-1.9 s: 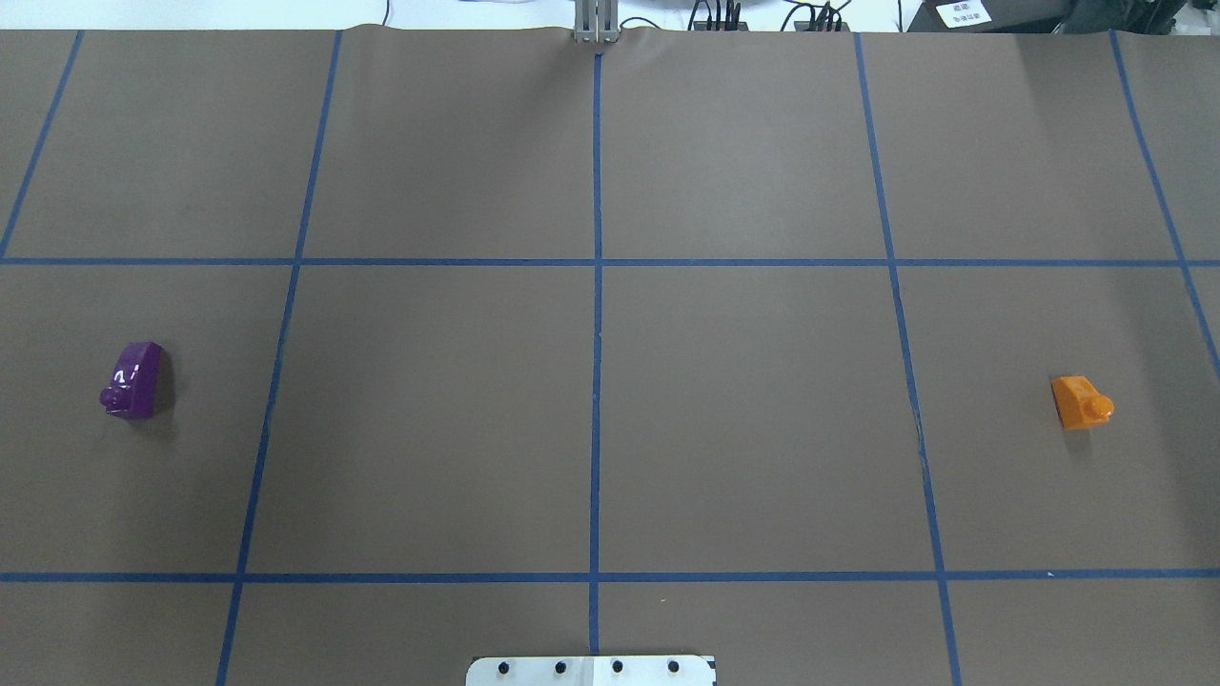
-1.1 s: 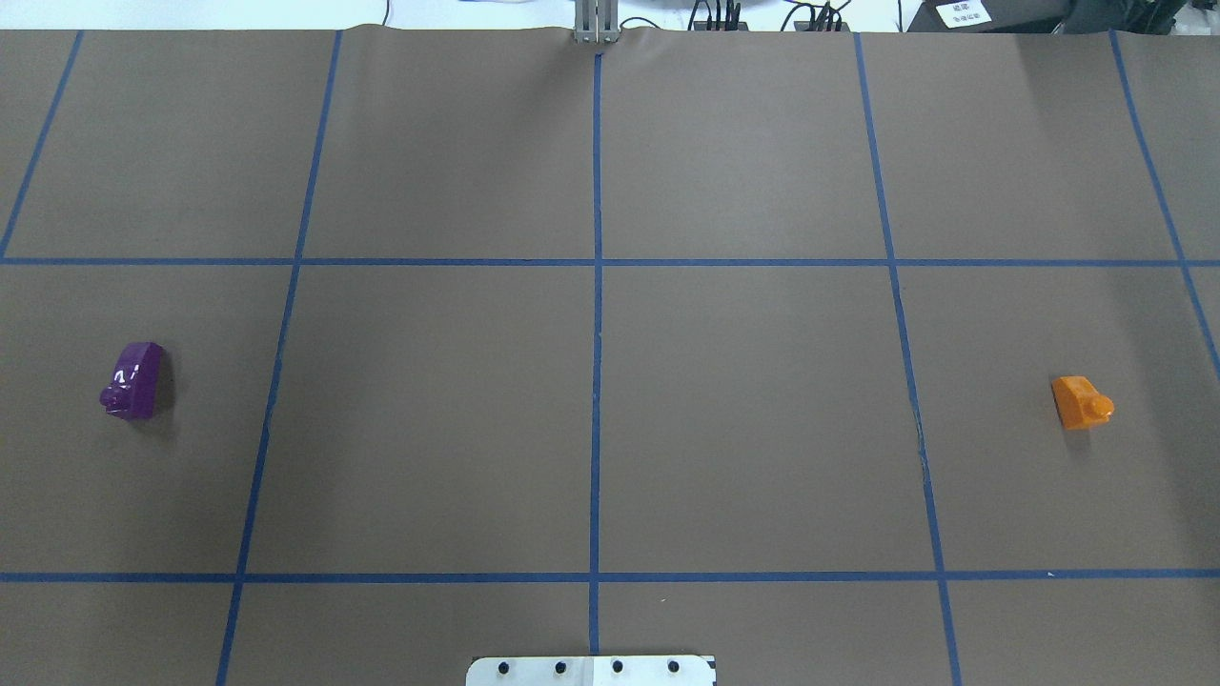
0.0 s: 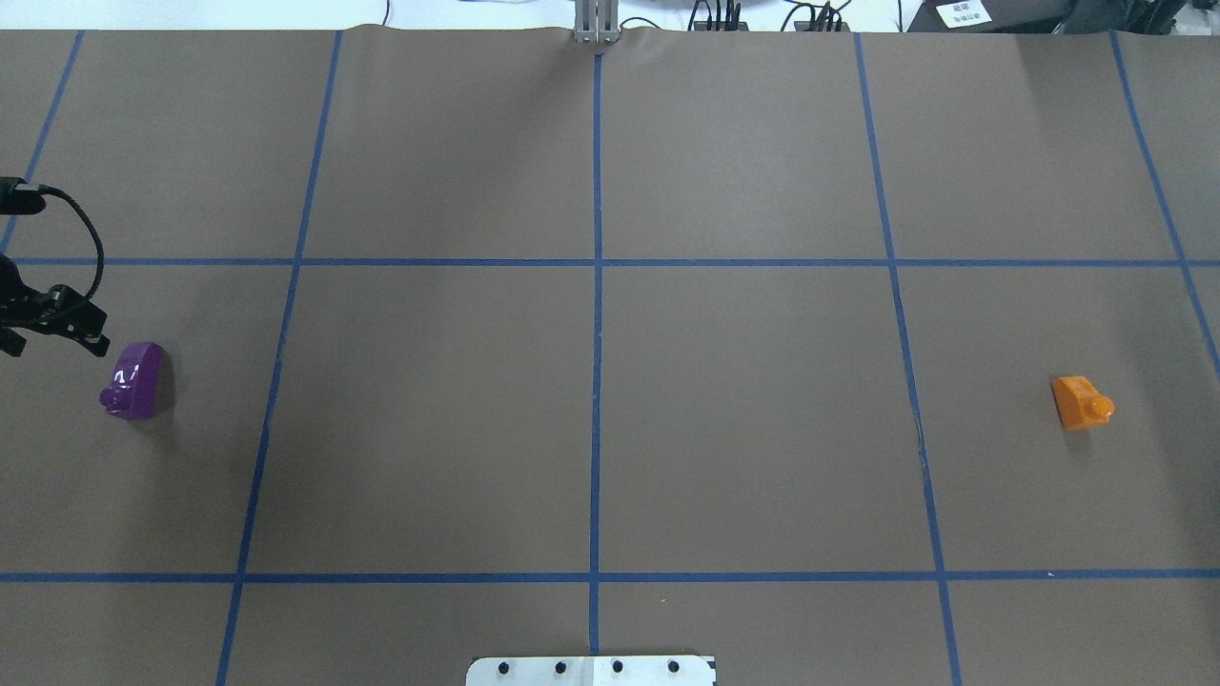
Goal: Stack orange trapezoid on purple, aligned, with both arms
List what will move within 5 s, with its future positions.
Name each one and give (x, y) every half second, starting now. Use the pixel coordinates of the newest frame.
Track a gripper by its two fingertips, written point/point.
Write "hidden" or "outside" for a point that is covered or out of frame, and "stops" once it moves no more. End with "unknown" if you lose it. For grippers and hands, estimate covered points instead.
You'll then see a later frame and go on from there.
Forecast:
purple trapezoid block: (133, 381) (133, 381) (133, 381) (133, 381) (162, 360) (271, 329) (405, 326) (535, 340) (599, 349) stops
robot's left gripper: (20, 349)/(98, 349) (67, 382)/(141, 381) (86, 391)/(153, 391) (96, 396)/(151, 396) (135, 382)/(162, 383) (285, 323)/(314, 326) (488, 351)/(518, 358) (581, 357)/(608, 358) (587, 362)/(613, 362) (587, 365)/(613, 364) (577, 370)/(627, 369)

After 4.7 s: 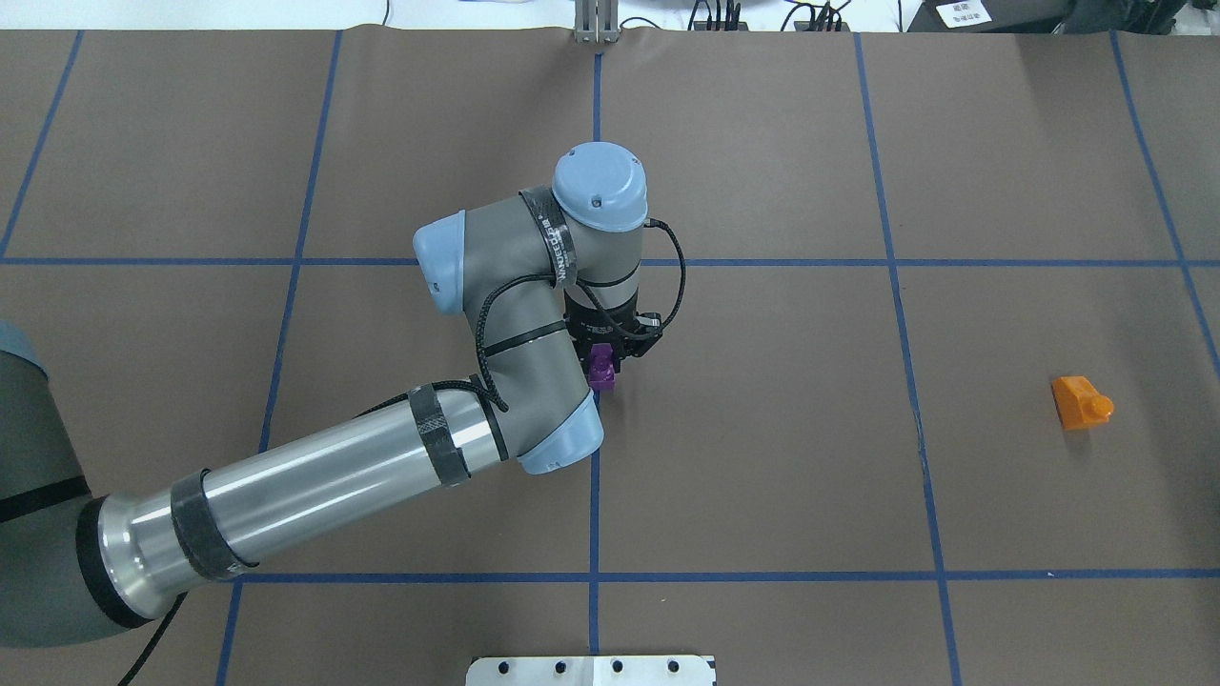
orange trapezoid block: (1081, 402) (1081, 402) (1081, 402) (1081, 402) (1081, 402) (1081, 402) (1081, 402) (1069, 380) (961, 353) (771, 337) (589, 349)
robot's left gripper: (588, 368)/(614, 367) (569, 364)/(639, 362) (581, 327)/(656, 322) (585, 321)/(660, 313) (584, 321)/(659, 312) (584, 323)/(659, 313) (584, 323)/(659, 313) (574, 309)/(649, 298) (465, 320)/(541, 316) (335, 338)/(408, 347) (313, 342)/(387, 353)
robot's right gripper: outside outside outside (1125, 344)/(1197, 341) (1066, 374)/(1136, 371) (1057, 399)/(1126, 394) (1054, 414)/(1119, 409) (1062, 405)/(1088, 403) (954, 348)/(980, 349) (667, 349)/(694, 353) (571, 360)/(599, 364)

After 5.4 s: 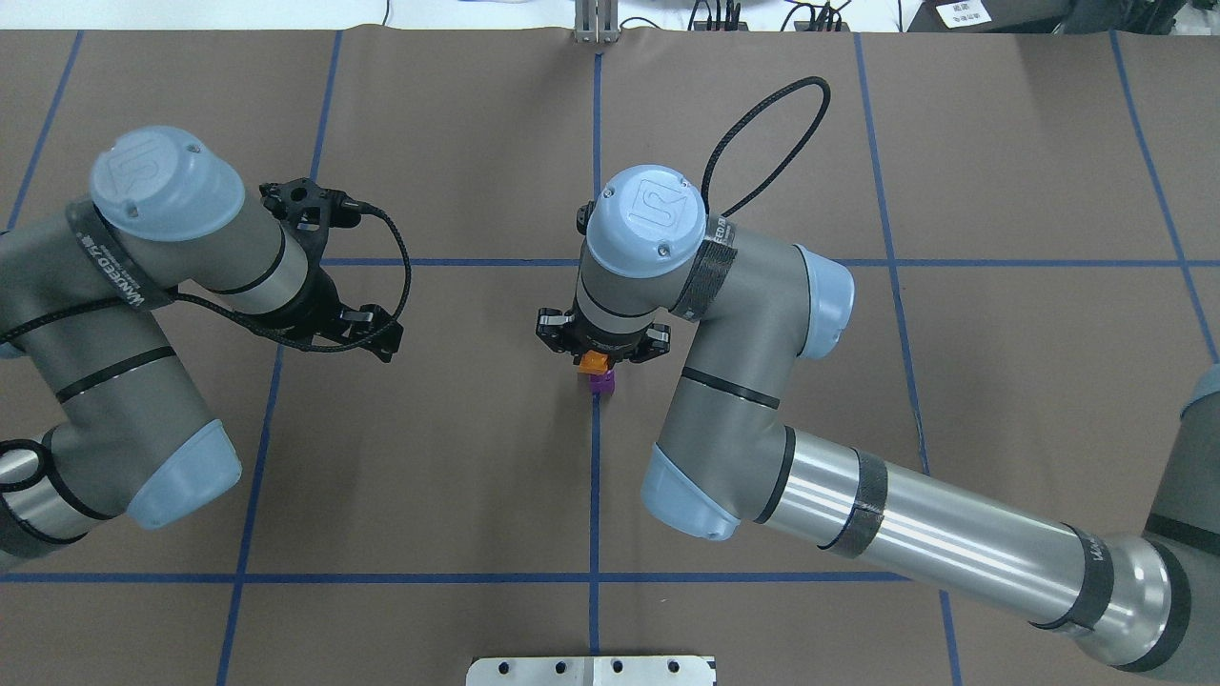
robot's left gripper: (313, 343)/(387, 354) (314, 345)/(388, 356) (314, 345)/(388, 356) (315, 345)/(389, 355) (316, 345)/(389, 355) (316, 345)/(390, 355) (316, 342)/(390, 352) (252, 310)/(327, 324) (66, 271)/(138, 297) outside outside
robot's right gripper: (578, 359)/(605, 362) (585, 362)/(612, 365) (585, 372)/(612, 374) (585, 378)/(612, 379) (586, 380)/(613, 380) (578, 378)/(618, 377) (588, 331)/(668, 335) (811, 282)/(894, 286) (1116, 255)/(1193, 247) outside outside

